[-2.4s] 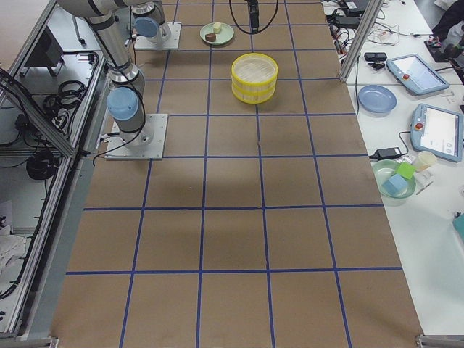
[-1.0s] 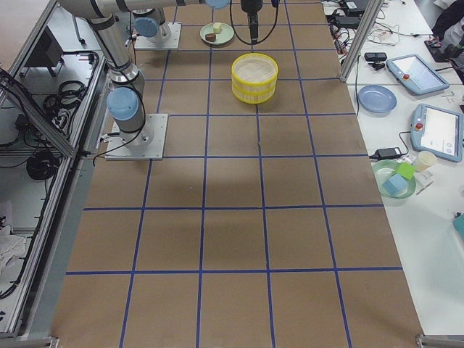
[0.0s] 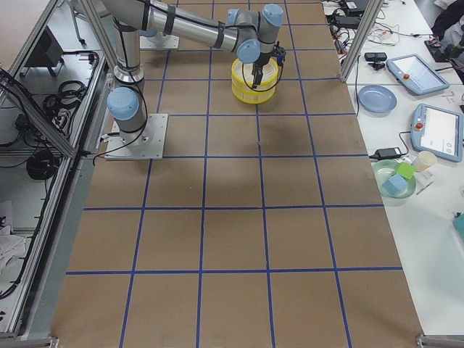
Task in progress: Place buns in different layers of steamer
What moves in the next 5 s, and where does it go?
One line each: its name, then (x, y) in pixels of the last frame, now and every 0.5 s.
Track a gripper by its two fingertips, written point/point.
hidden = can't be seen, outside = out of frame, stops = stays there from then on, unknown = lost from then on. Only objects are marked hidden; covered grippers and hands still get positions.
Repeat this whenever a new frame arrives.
upper yellow steamer layer: (254, 73) (254, 74) (253, 73) (252, 68) (249, 67) (246, 67) (243, 66) (242, 65) stops
robot's left gripper: outside outside outside outside outside outside outside/(235, 3) (230, 7)/(229, 14) (223, 15)/(222, 21) (219, 21)/(218, 26) (217, 21)/(216, 27)
robot's right gripper: (254, 74)/(254, 87) (252, 85)/(251, 91) (251, 87)/(251, 89) (252, 77)/(252, 78) (250, 67)/(250, 68) (247, 82)/(247, 83) (245, 85)/(245, 86) (243, 84)/(244, 86) stops

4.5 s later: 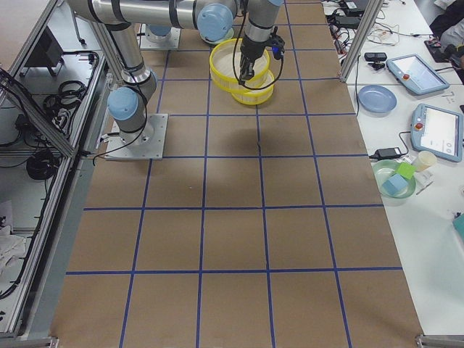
robot's left gripper: (219, 21)/(218, 26) (217, 21)/(216, 27) (217, 27)/(217, 32) (221, 28)/(221, 29) (233, 19)/(233, 20) (247, 18)/(247, 19) (254, 33)/(255, 34) (256, 51)/(257, 52) (255, 63)/(257, 64) (255, 59)/(261, 62) (256, 38)/(263, 43)

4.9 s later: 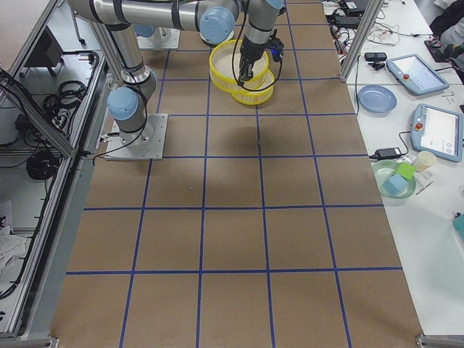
upper yellow steamer layer: (239, 66) (252, 64) (257, 65) (256, 69) (256, 71) (254, 72) stops
robot's left gripper: (257, 42)/(264, 46) (246, 21)/(252, 29) (231, 15)/(236, 23) (217, 23)/(222, 30) (213, 27)/(219, 34) (213, 29)/(218, 36) (211, 33)/(216, 38) (211, 34)/(214, 39) (212, 35)/(213, 36) (219, 25)/(219, 26) (236, 9)/(237, 10)
robot's right gripper: (240, 84)/(240, 85) (255, 79)/(255, 81) (259, 76)/(259, 78) (258, 82)/(258, 83) (256, 84)/(256, 85) (254, 85)/(254, 86) (254, 86)/(254, 87) (254, 87)/(254, 88) (253, 88)/(253, 89) (257, 75)/(258, 81) (255, 35)/(257, 49)

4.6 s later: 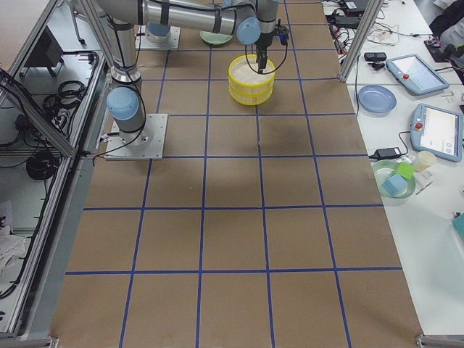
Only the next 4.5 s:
brown bun: hidden hidden hidden (259, 44) (261, 66) (257, 77) stops
robot's left gripper: (224, 19)/(224, 19) (241, 9)/(242, 10) (256, 21)/(257, 22) (259, 42)/(261, 42) (257, 57)/(260, 57) (258, 48)/(269, 49) (267, 22)/(276, 24) outside/(262, 1) outside outside
robot's right gripper: (259, 62)/(260, 72) (251, 28)/(252, 42) (239, 22)/(240, 36) stops

